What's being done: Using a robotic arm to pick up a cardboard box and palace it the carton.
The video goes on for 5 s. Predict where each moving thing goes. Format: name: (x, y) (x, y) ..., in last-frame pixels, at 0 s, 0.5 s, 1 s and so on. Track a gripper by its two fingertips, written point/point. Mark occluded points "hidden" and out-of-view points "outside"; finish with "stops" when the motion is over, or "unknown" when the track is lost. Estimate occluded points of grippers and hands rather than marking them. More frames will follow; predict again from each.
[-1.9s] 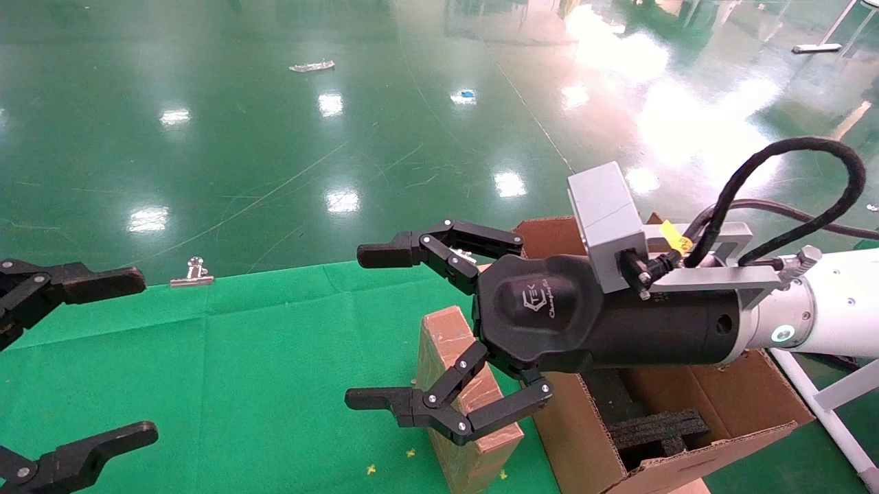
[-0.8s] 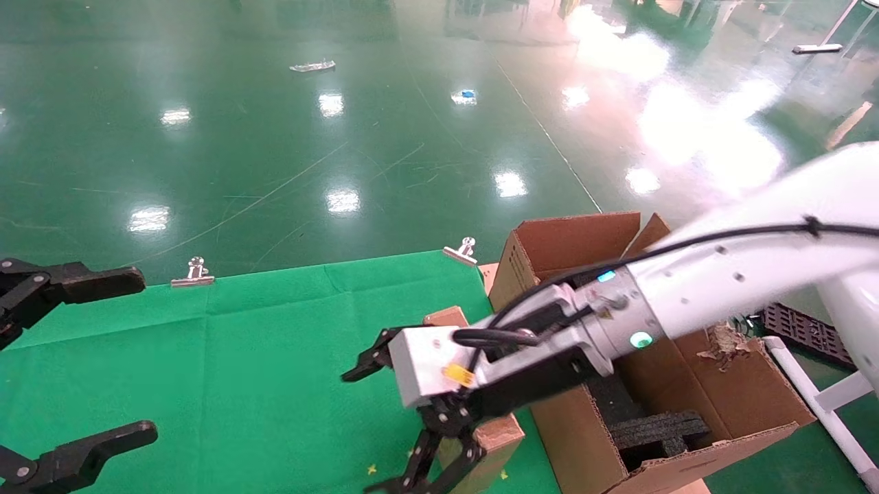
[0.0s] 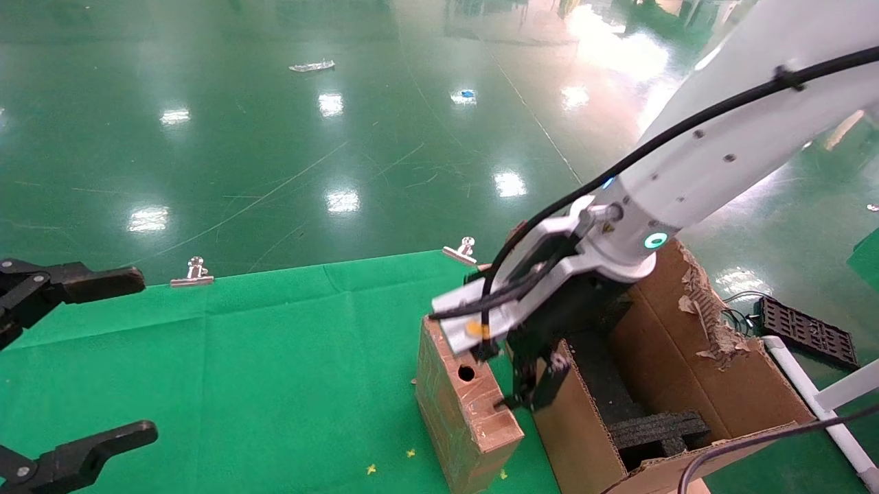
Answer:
small brown cardboard box: (464, 401) (464, 401) (464, 401) (466, 400) (469, 385) (459, 312) (448, 239) (633, 151) (689, 263) (685, 320) (670, 343)
left gripper: (143, 280)/(155, 432) (143, 280)/(155, 432) (143, 280)/(155, 432) (143, 280)/(156, 431) (148, 285)/(160, 422) (162, 304)/(170, 393) (176, 323)/(181, 363) (177, 334)/(179, 348) (177, 329)/(181, 355) (169, 305)/(179, 383) (154, 287)/(166, 413)
right gripper: (460, 320)/(494, 406) (464, 354)/(493, 434) (471, 373)/(453, 401) (480, 394)/(451, 420) (492, 387)/(465, 406) (495, 313)/(470, 331) (497, 238)/(475, 256) (675, 152)/(654, 167) (724, 249)/(704, 263) (716, 299)/(695, 312) (690, 330)/(669, 343)

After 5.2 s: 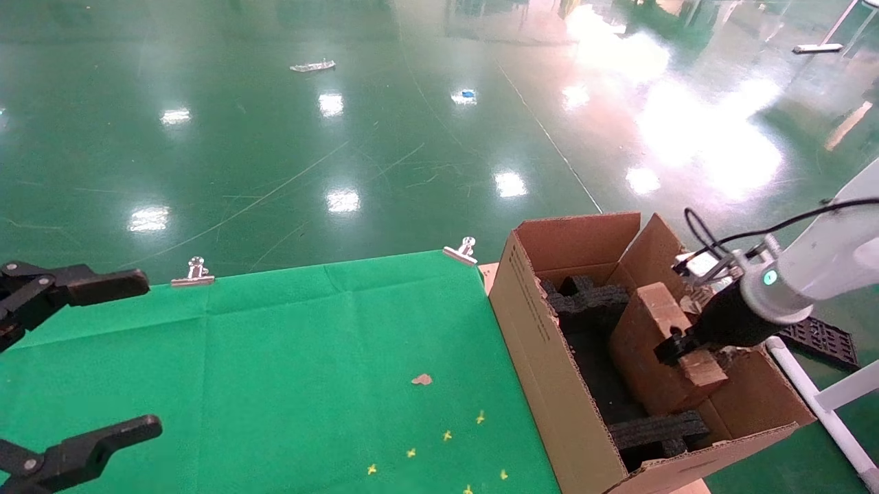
small brown cardboard box: (663, 351) (652, 358) (652, 358) (651, 363) (639, 375) (630, 377) stops
right gripper: (679, 343)/(658, 355) (661, 356)/(640, 368) (663, 352)/(639, 368) (668, 324)/(638, 344) (680, 216)/(640, 241) (693, 100)/(641, 134) (598, 128)/(555, 167) (487, 167)/(454, 221) (413, 203)/(388, 284) (371, 242)/(355, 366) (355, 263)/(344, 415)

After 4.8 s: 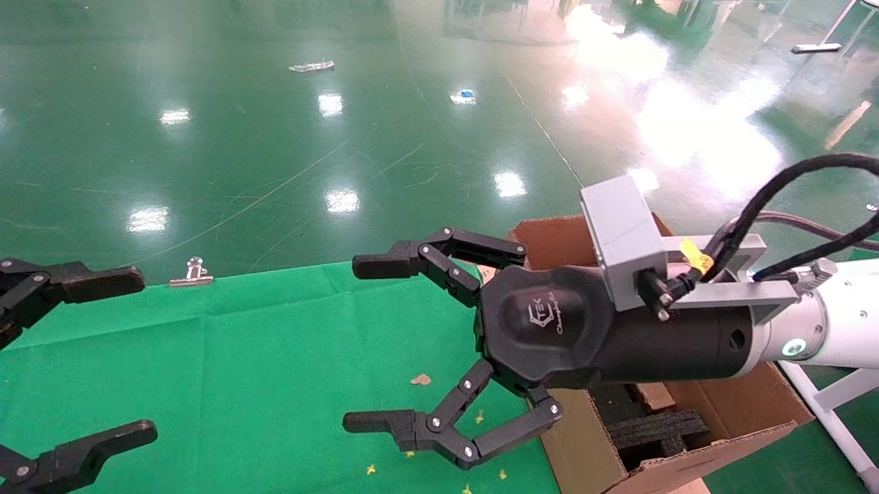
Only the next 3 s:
right gripper: (353, 266)/(343, 421) (357, 258)/(345, 405) stops

